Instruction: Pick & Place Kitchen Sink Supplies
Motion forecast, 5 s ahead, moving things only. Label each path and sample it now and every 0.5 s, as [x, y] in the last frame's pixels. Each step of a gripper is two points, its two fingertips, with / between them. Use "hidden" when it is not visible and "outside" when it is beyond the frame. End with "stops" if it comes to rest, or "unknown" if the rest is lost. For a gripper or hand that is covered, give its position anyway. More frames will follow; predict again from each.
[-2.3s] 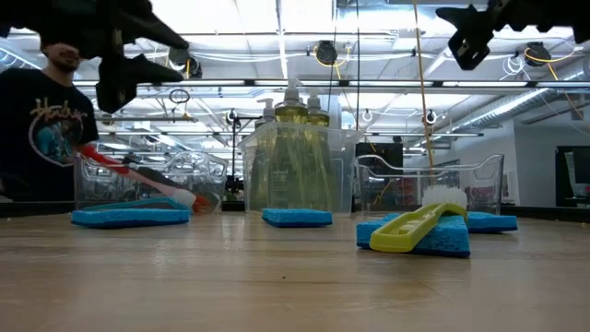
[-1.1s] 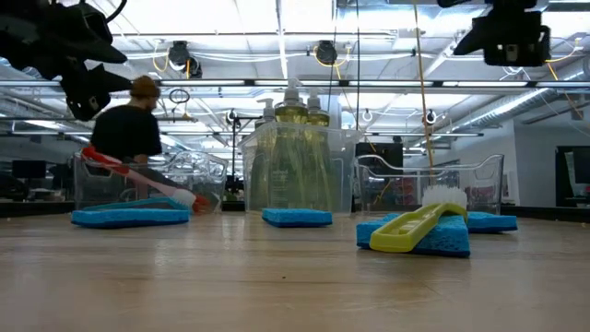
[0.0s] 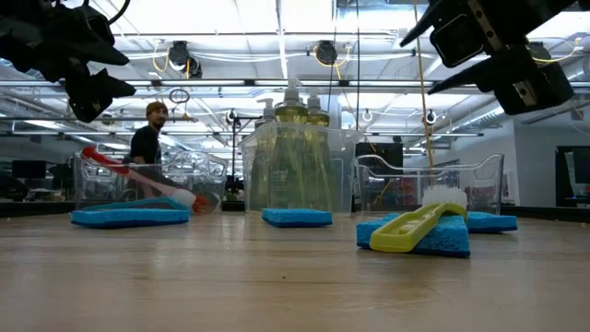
yellow dish brush: [419, 219] [419, 219] [419, 219] [419, 219] [419, 219] [419, 219] [419, 219] [419, 219] [419, 219] [425, 220] [439, 221]
robot's right gripper: [404, 46]/[429, 87] [406, 77]/[443, 112] [417, 118]/[461, 146] [431, 134]/[477, 157] [430, 166]/[482, 190] [423, 162]/[472, 187] [423, 162]/[472, 187] [423, 162]/[473, 187] [423, 162]/[473, 187] [410, 192]/[457, 214] [414, 196]/[443, 210]

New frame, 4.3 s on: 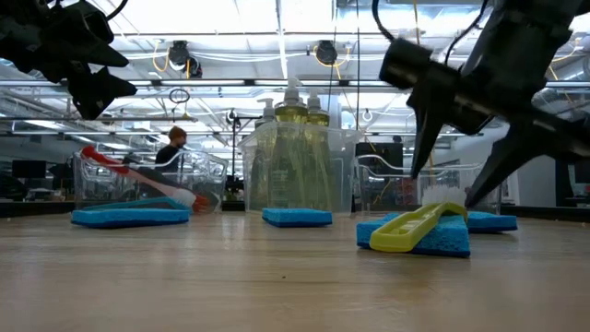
yellow dish brush: [419, 219] [433, 221] [447, 222] [461, 223] [478, 231] [496, 239] [502, 175] [481, 140] [389, 87] [297, 35] [243, 22]
blue sponge: [413, 236] [419, 235] [426, 234] [432, 233] [419, 225] [406, 217] [419, 233] stops
robot's left gripper: [139, 91]/[128, 65] [139, 91]/[128, 65] [141, 92]/[131, 67] [141, 92]/[131, 67] [141, 92]/[131, 68] [142, 93]/[131, 68] [142, 92]/[131, 68] [142, 92]/[131, 68] [143, 92]/[134, 67] [142, 92]/[135, 65] [163, 57]/[153, 24]
robot's right gripper: [419, 176]/[468, 200] [408, 194]/[449, 213] [421, 200]/[439, 208] [414, 197]/[444, 211] [419, 218]/[451, 232] [430, 224]/[440, 228] [436, 198]/[439, 199] [411, 168]/[412, 169] [315, 91]/[316, 92] [279, 25]/[279, 26] outside

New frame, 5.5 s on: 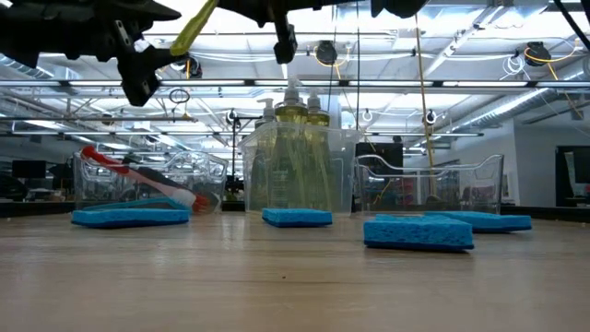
yellow dish brush: [198, 20] [198, 20] [196, 15] [193, 17] [185, 34] [141, 86] [164, 87] [164, 110] [159, 133] [160, 157] [159, 167]
robot's left gripper: [191, 50]/[180, 15] [218, 56]/[211, 21] [202, 26]/[201, 23] [200, 26]/[199, 22] [186, 49]/[185, 45] [122, 118]/[122, 117] [153, 113]/[152, 113] [140, 122]/[139, 123] [134, 146]/[132, 147] [133, 161]/[131, 162] [126, 170]/[125, 170]
robot's right gripper: outside outside outside outside outside/[210, 13] outside/[206, 8] outside/[206, 8] outside/[206, 7] outside/[206, 7] outside/[204, 5] outside/[202, 3]

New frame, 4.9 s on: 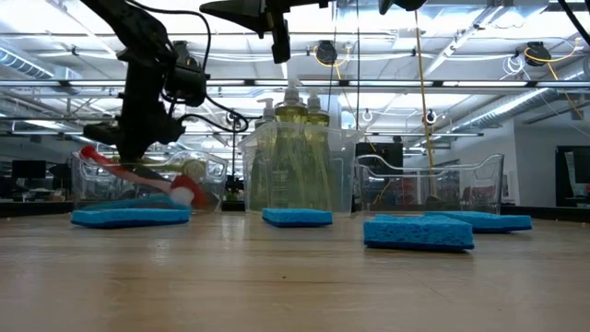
yellow dish brush: [159, 167] [158, 169] [159, 175] [158, 194] [157, 200] stops
robot's left gripper: [128, 170]/[126, 171] [125, 170]/[123, 170] [130, 167]/[126, 169] [136, 161]/[123, 168] [140, 133]/[126, 145] [146, 109]/[140, 120] [154, 103]/[154, 93] [177, 78]/[178, 58] [177, 75]/[180, 54] [178, 76]/[182, 55] [186, 69]/[190, 47]
robot's right gripper: outside/[203, 5] outside/[202, 3] outside/[202, 3] outside/[202, 3] outside/[204, 6] outside/[227, 16] [325, 34]/[333, 54] [469, 93]/[479, 100] [482, 150]/[506, 161] [485, 199]/[515, 212] [495, 232]/[512, 237]

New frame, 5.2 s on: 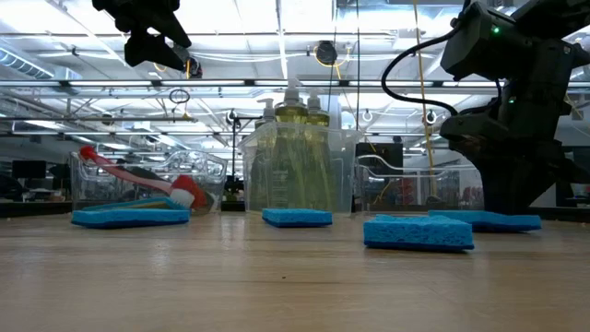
blue sponge: [485, 221] [461, 136] [441, 75] [431, 66] [422, 56] [436, 91] [443, 125] [447, 157] [451, 186] [454, 205] [454, 208]
robot's right gripper: [500, 234]/[507, 236] [482, 175]/[482, 175] outside outside [425, 59]/[425, 59] [446, 85]/[446, 85] [454, 136]/[454, 136] [459, 171]/[459, 171] [456, 176]/[460, 175] [438, 167]/[446, 167] [415, 103]/[419, 109]

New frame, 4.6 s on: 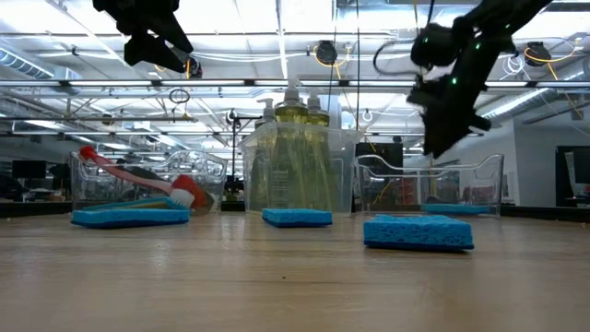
blue sponge: [130, 218] [130, 218] [130, 218] [129, 218] [126, 218] [126, 216] [157, 196] [265, 112] [305, 57] [336, 15] [329, 28]
robot's left gripper: [186, 72]/[192, 52] [178, 74]/[183, 51] [144, 147]/[153, 139] [119, 196]/[136, 199] [130, 216]/[144, 217] [134, 223]/[143, 220] [160, 210]/[162, 209] [282, 104]/[282, 103] [323, 25]/[323, 24] [323, 18]/[324, 17] [317, 28]/[318, 27]
robot's right gripper: [427, 157]/[435, 158] [421, 98]/[424, 104] [430, 82]/[432, 90] [431, 81]/[433, 90] [431, 82]/[433, 90] [431, 81]/[433, 90] [431, 78]/[432, 87] [426, 46]/[424, 60] [415, 25]/[406, 62] [378, 7]/[368, 51] [356, 12]/[347, 55]

